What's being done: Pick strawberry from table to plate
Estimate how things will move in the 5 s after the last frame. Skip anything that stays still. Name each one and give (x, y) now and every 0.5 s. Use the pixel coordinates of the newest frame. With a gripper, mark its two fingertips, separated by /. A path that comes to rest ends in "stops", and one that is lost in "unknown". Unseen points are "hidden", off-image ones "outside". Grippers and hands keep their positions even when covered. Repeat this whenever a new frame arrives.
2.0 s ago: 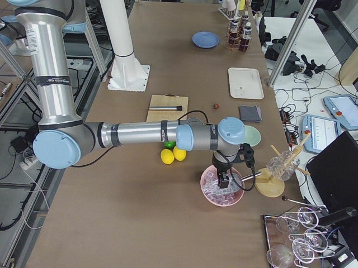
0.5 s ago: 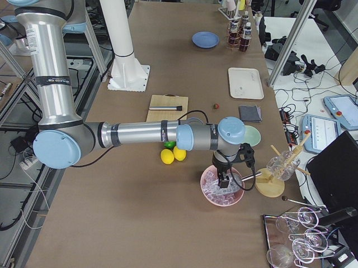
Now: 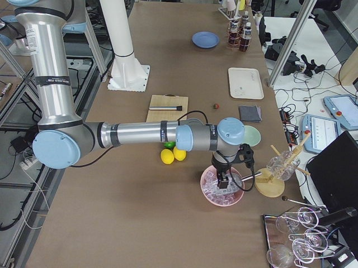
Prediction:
robot's left gripper: outside/(220, 1) outside/(220, 1) outside/(219, 1) outside/(219, 1) outside/(219, 1) outside/(218, 2) (219, 4)/(217, 9) (212, 19)/(212, 22) (209, 28)/(208, 32) (208, 31)/(207, 34) (206, 34)/(206, 36)
robot's right gripper: (216, 165)/(220, 185) (216, 165)/(220, 185) (216, 165)/(220, 185) (216, 164)/(220, 184) (218, 162)/(222, 181) (222, 146)/(228, 164) (222, 124)/(225, 141) (223, 112)/(226, 128) (225, 109)/(227, 124) (222, 110)/(224, 124) (221, 111)/(223, 125)

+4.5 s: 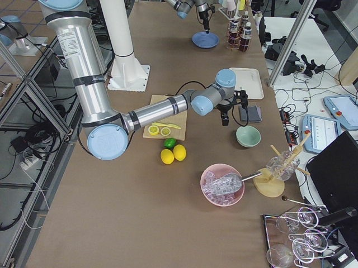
blue plate: (205, 40) (205, 41) (205, 41) (209, 37) (208, 40) (200, 52) (193, 64) (189, 72) (188, 76) (187, 79) (186, 80)
robot's left gripper: (208, 31)/(207, 34) (206, 34)/(206, 36) (206, 34)/(206, 34) (210, 29)/(210, 29) (207, 33)/(207, 33) (200, 47)/(200, 47) (189, 62)/(189, 62) (187, 64)/(187, 64) (184, 69)/(184, 69) (185, 68)/(186, 69) (187, 63)/(190, 66)
robot's right gripper: (222, 110)/(224, 124) (221, 111)/(223, 125) (222, 111)/(223, 125) (222, 105)/(223, 118) (217, 96)/(220, 108) (213, 94)/(216, 105) (214, 97)/(217, 108) stops

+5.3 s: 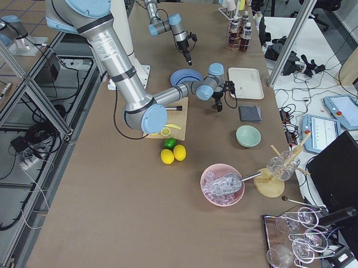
red strawberry: (216, 106) (216, 106) (216, 106) (216, 101) (214, 91) (208, 83) (200, 78) (194, 79) (188, 79) (183, 79) (183, 79)
robot's left gripper: (188, 62)/(190, 66) (189, 62)/(191, 65) (189, 62)/(191, 65) (192, 59)/(194, 62) (202, 49)/(203, 53) (212, 34)/(212, 40) (213, 26)/(213, 31) (213, 23)/(212, 28) (212, 20)/(211, 26) stops
robot's right gripper: (216, 101)/(219, 111) (217, 101)/(219, 110) (217, 104)/(219, 108) (220, 100)/(221, 103) (216, 89)/(217, 92) (209, 81)/(210, 84) (196, 76)/(196, 80) (186, 77)/(186, 80) (185, 78)/(186, 81) (186, 75)/(187, 82) (195, 68)/(195, 78)

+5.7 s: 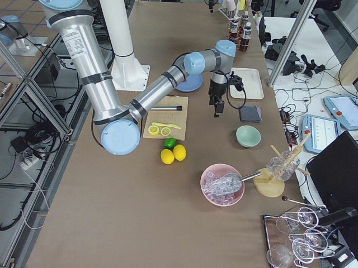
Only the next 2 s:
robot's left gripper: (213, 6)/(211, 13) outside outside stops
robot's right gripper: (211, 105)/(216, 116) (211, 140)/(216, 156) (211, 170)/(213, 189) (211, 173)/(213, 193) (213, 172)/(215, 192)

